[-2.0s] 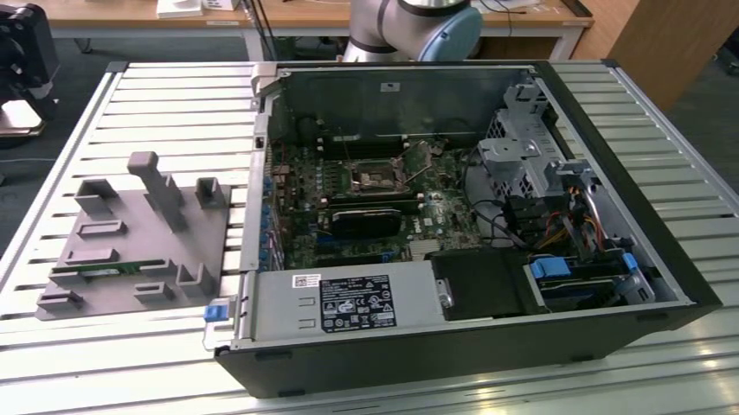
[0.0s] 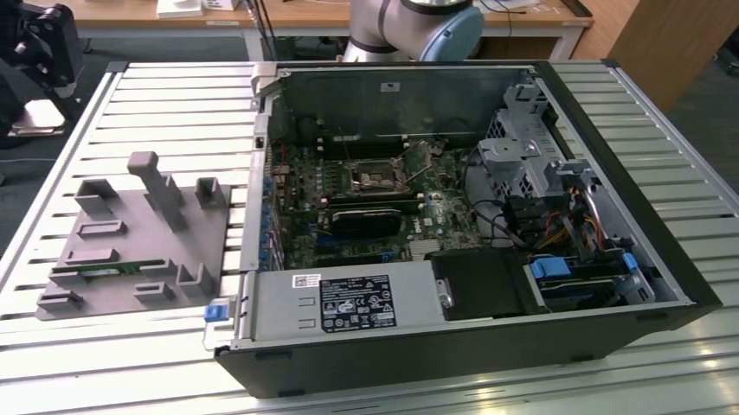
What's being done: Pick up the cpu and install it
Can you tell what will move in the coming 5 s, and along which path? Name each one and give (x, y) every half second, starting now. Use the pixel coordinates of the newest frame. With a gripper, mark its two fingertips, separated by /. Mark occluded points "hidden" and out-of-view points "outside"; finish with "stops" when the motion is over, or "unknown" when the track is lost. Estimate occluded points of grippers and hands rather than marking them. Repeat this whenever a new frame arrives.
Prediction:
silver square CPU: (39, 118) (66, 117) (91, 116) (117, 115) (141, 114) (165, 114) (190, 113) (214, 111) (237, 111) (256, 110) (275, 109)
gripper: (72, 125)/(23, 127) (95, 124)/(47, 126) (120, 123)/(72, 125) (144, 122)/(97, 124) (167, 122)/(121, 123) (191, 121)/(145, 122) (214, 120)/(169, 121) (236, 119)/(192, 121) (259, 119)/(216, 120) (278, 118)/(235, 120) (297, 118)/(255, 119)

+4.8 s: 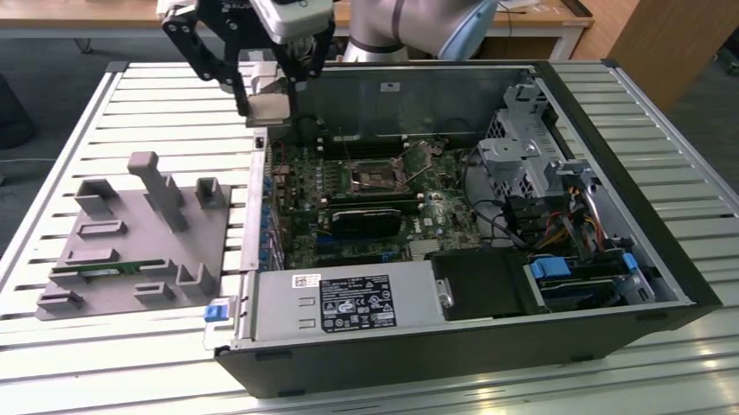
silver square CPU: (268, 110) (286, 109) (305, 108) (323, 107) (336, 105) (348, 102) (360, 100) (372, 97) (379, 96) stops
gripper: (289, 118)/(247, 119) (308, 118)/(266, 119) (325, 117)/(283, 119) (344, 117)/(303, 118) (354, 112)/(314, 113) (364, 108)/(326, 109) (378, 105)/(341, 106) (391, 103)/(354, 104) (396, 103)/(360, 104) stops

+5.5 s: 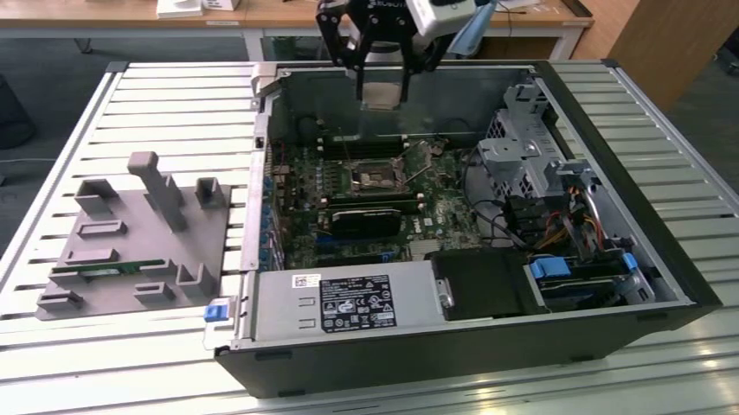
gripper: (399, 105)/(363, 103) (400, 107)/(363, 102) (400, 108)/(364, 102) (400, 109)/(365, 101) (400, 111)/(366, 101) (400, 112)/(367, 100) (400, 114)/(368, 100) (400, 115)/(370, 100) (399, 116)/(371, 100) stops

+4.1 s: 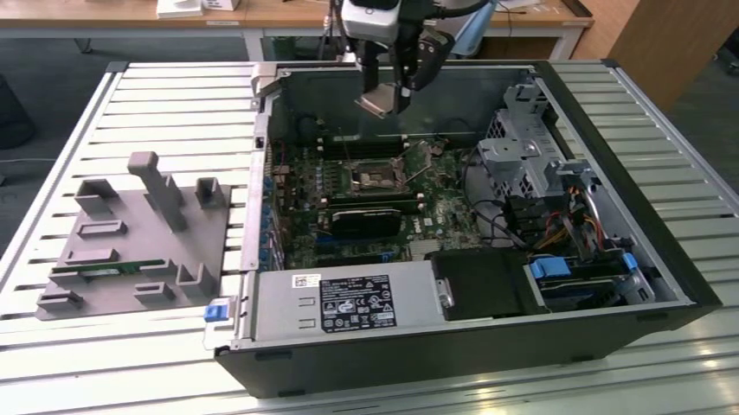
gripper: (399, 117)/(371, 100) (398, 119)/(373, 100) (397, 121)/(374, 101) (396, 124)/(376, 103) (394, 127)/(377, 105) (393, 129)/(379, 107) (391, 131)/(380, 108) stops

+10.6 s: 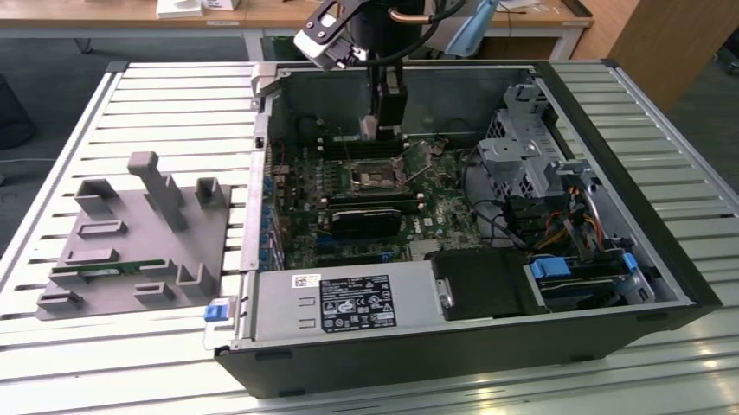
silver square CPU: (381, 127) (381, 130) (381, 132) (381, 135) (382, 138) (382, 141) (383, 144) (383, 147) (382, 150) stops
gripper: (384, 146)/(379, 123) (383, 148)/(379, 126) (383, 151)/(379, 129) (383, 153)/(379, 131) (383, 155)/(378, 134) (384, 157)/(379, 136) (386, 161)/(381, 139) (386, 163)/(381, 142) (385, 166)/(381, 145) stops

